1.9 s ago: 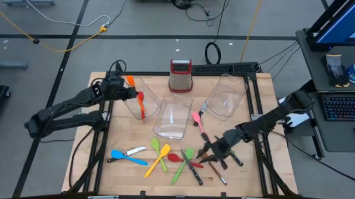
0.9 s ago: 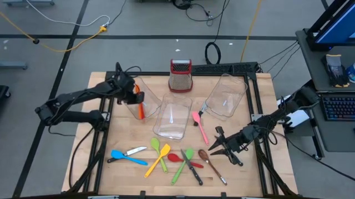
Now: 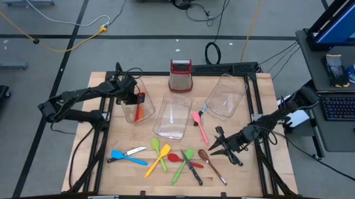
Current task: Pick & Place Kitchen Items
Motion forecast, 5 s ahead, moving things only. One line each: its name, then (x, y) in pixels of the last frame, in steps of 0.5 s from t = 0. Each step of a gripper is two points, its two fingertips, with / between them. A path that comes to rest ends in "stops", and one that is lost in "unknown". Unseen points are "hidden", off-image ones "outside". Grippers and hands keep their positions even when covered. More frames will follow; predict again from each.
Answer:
robot's left gripper: (137, 103)/(139, 103) (143, 92)/(146, 91) (146, 97)/(148, 98) (150, 122)/(152, 124) (157, 143)/(158, 147) (156, 157)/(158, 161) (158, 161)/(160, 165) (158, 161)/(159, 165) (157, 164)/(158, 168) (157, 161)/(158, 165) (158, 164)/(160, 167)

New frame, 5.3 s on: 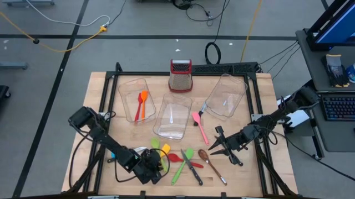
yellow spatula: (158, 160) (155, 159) (154, 159) (154, 159) (155, 159) (154, 157) (146, 136) (138, 111) (132, 95) (131, 95) (134, 99)
robot's left gripper: (158, 164)/(160, 168) (157, 162)/(159, 166) (152, 158)/(155, 162) (151, 156)/(156, 164) (153, 158)/(155, 161) (153, 159)/(153, 159) (151, 144)/(151, 144) (140, 112)/(140, 112) (133, 97)/(133, 97) (130, 96)/(130, 96) (136, 98)/(136, 98)

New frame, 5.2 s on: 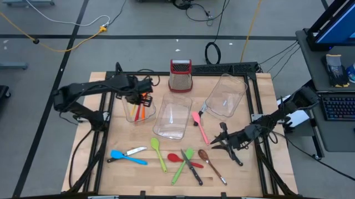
yellow spatula: (135, 101) (134, 101) (136, 103) (140, 107) stops
robot's left gripper: (136, 102)/(136, 102) (134, 100)/(134, 100) (135, 106)/(135, 106) (138, 108)/(138, 108) (137, 109)/(140, 109) (139, 104)/(144, 106) (140, 109)/(144, 110) (140, 132)/(143, 134) (139, 150)/(142, 152) (135, 158)/(138, 160) (136, 157)/(139, 158)

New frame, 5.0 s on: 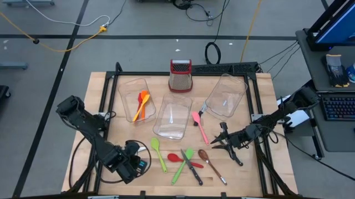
robot's left gripper: (136, 157)/(139, 158) (148, 145)/(149, 148) (155, 152)/(154, 155) (160, 154)/(158, 157) (160, 151)/(158, 154) (158, 149)/(156, 152) (160, 149)/(158, 152) (159, 151)/(157, 153) (159, 152)/(157, 154) (158, 154)/(157, 154) (157, 155)/(157, 156)
robot's right gripper: (212, 148)/(210, 144) (212, 147)/(211, 144) (210, 140)/(209, 136) (208, 137)/(208, 133) stops

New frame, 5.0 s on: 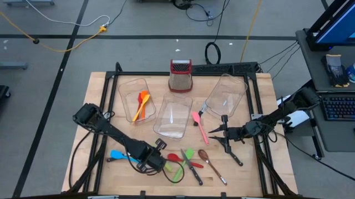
lime green spoon: (159, 158) (163, 160) (167, 156) (170, 148) (172, 143) (172, 146) (171, 150) (172, 151) (173, 151) stops
robot's left gripper: (157, 155)/(157, 156) (162, 158)/(161, 159) (170, 154)/(170, 154) (170, 148)/(170, 148) (170, 142)/(170, 142) (170, 144)/(170, 144) (168, 149)/(168, 149) (170, 150)/(170, 150) (171, 149)/(171, 149) (173, 148)/(173, 148) (176, 149)/(176, 150)
robot's right gripper: (208, 137)/(208, 133) (209, 137)/(208, 133) (209, 142)/(209, 138) (203, 147)/(203, 143) (195, 150)/(194, 143) (185, 149)/(185, 139) (183, 153)/(183, 143) (183, 152)/(183, 142) (182, 156)/(181, 147) (182, 157)/(181, 148) (183, 159)/(182, 151)

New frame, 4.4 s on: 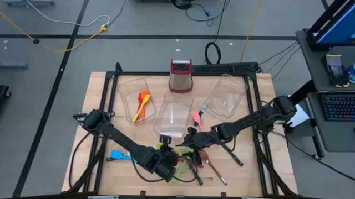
lime green spoon: (174, 151) (175, 152) (176, 153) (177, 153) (177, 154) (179, 153) (185, 147) (203, 120) (220, 92) (225, 94) (228, 96)
robot's left gripper: (173, 149)/(173, 149) (176, 149)/(175, 149) (177, 150)/(177, 150) (177, 151)/(177, 151) (177, 148)/(176, 154) (176, 143)/(176, 152) (164, 131)/(166, 139) (158, 129)/(159, 135) stops
robot's right gripper: (181, 155)/(181, 147) (183, 159)/(182, 151) (182, 157)/(182, 154) (183, 156)/(183, 155) (183, 157)/(183, 156) (185, 159)/(185, 158) (190, 157)/(190, 156) (205, 122)/(206, 121) (227, 89)/(228, 89) (231, 95)/(232, 95) (227, 99)/(228, 99)

